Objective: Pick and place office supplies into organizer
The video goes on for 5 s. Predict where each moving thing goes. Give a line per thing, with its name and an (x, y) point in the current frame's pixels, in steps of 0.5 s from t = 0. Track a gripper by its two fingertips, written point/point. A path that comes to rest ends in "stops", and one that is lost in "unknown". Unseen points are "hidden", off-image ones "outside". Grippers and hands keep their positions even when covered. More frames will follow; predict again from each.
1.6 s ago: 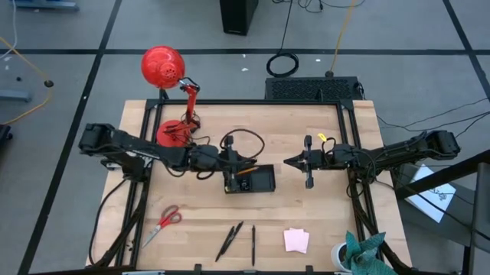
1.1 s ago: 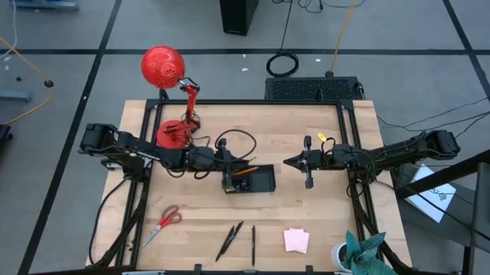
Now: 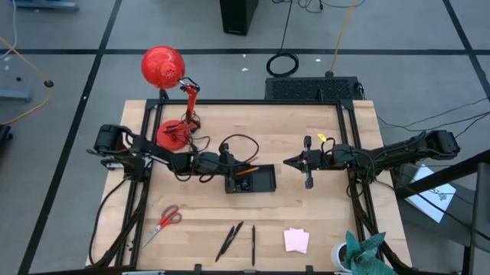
black pen: (225, 244) (225, 244) (225, 244) (225, 244) (225, 244) (225, 244) (216, 228) (209, 217) stops
black pen: (233, 238) (233, 238) (233, 238) (233, 238) (233, 238) (233, 238) hidden hidden hidden (269, 224) (299, 241)
robot's left gripper: (247, 167)/(248, 169) (248, 165)/(249, 173) (241, 174)/(242, 180) (247, 226)/(247, 231) (239, 218)/(241, 229) (237, 223)/(240, 234) (240, 228)/(241, 229) (248, 229)/(248, 230) (254, 222)/(254, 222) (254, 197)/(254, 197) (246, 184)/(246, 184)

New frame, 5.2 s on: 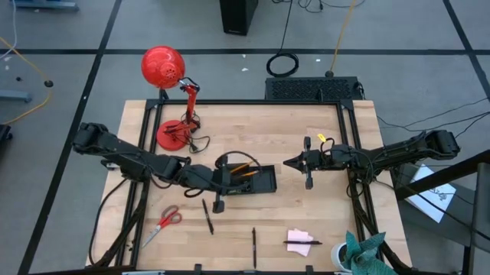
black pen: (208, 216) (208, 216) (208, 216) hidden hidden hidden hidden (232, 193) (241, 172) (237, 167) (237, 167)
robot's left gripper: (245, 187)/(245, 187) (215, 205)/(214, 210) (215, 209)/(209, 220) (210, 218)/(200, 226) (212, 216)/(204, 223) (211, 223)/(209, 224) (225, 226)/(225, 227) (243, 193)/(243, 194) (251, 172)/(251, 174) (247, 163)/(247, 165) (246, 167)/(246, 168)

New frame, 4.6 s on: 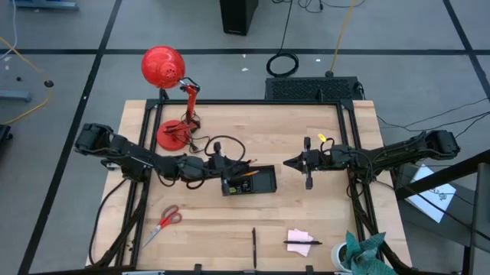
robot's left gripper: (246, 164)/(246, 165) (246, 167)/(246, 168) (247, 169)/(247, 170) (245, 169)/(246, 170) (245, 169)/(246, 171) (247, 169)/(249, 177) (252, 214)/(249, 222) (258, 237)/(253, 244) (255, 234)/(250, 240) (252, 232)/(247, 238) (249, 235)/(248, 236)

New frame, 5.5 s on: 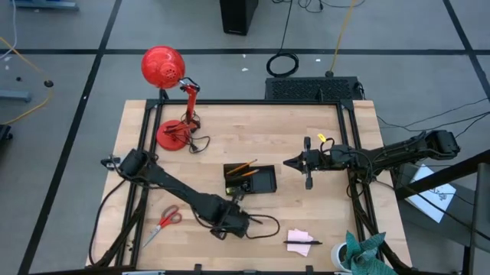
black pen: (244, 215) (239, 193) (237, 165) (239, 158) (230, 157) (220, 156) (224, 162) (227, 168) (230, 170) stops
robot's left gripper: (236, 211)/(236, 212) (230, 187)/(229, 188) (235, 154)/(234, 155) (235, 151)/(234, 151) (216, 151)/(215, 151) (210, 148)/(209, 148) (218, 152)/(217, 152) (221, 158)/(219, 158) (227, 162)/(225, 162) (230, 162)/(223, 162) (237, 164)/(228, 165)

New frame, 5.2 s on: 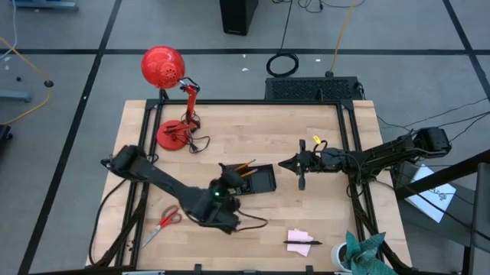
robot's left gripper: (235, 168)/(229, 172) (232, 181)/(234, 190) (216, 168)/(222, 175) (219, 159)/(227, 170) (225, 164)/(227, 168) (230, 168)/(230, 168) (232, 187)/(233, 191) (258, 226)/(257, 231) (279, 224)/(277, 237) (281, 229)/(278, 243) (271, 214)/(270, 228)
robot's right gripper: (278, 163)/(278, 163) (278, 166)/(278, 166) (278, 166)/(278, 166) (278, 166)/(278, 166) (278, 166)/(278, 166) (278, 166)/(278, 166) (278, 166)/(278, 166) (279, 176)/(279, 176) (284, 190)/(284, 189) (281, 182)/(281, 182) (283, 183)/(283, 183)

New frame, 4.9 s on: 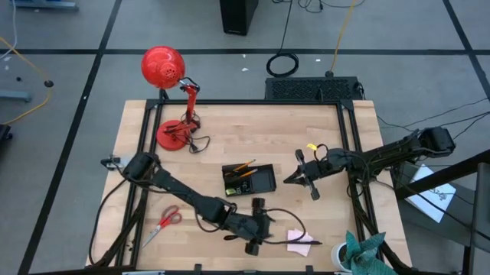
black pen: (303, 242) (303, 242) (303, 242) (303, 242) (303, 242) (304, 241) (304, 234) (298, 222) (276, 206) (268, 203) (262, 200)
robot's left gripper: (276, 223)/(274, 237) (240, 197)/(242, 211) (229, 198)/(230, 211) (230, 197)/(231, 210) (230, 198)/(231, 211) (230, 198)/(231, 211) (230, 198)/(231, 211) (231, 197)/(232, 211) (241, 206)/(240, 220) (248, 196)/(247, 210) (253, 185)/(252, 197)
robot's right gripper: (283, 182)/(283, 182) (279, 190)/(279, 187) (297, 221)/(294, 209) (313, 246)/(312, 233) (314, 251)/(313, 239) (315, 243)/(315, 237) (319, 235)/(319, 233) (312, 222)/(312, 221) (284, 192)/(283, 192) (270, 191)/(269, 191) (267, 188)/(266, 188)

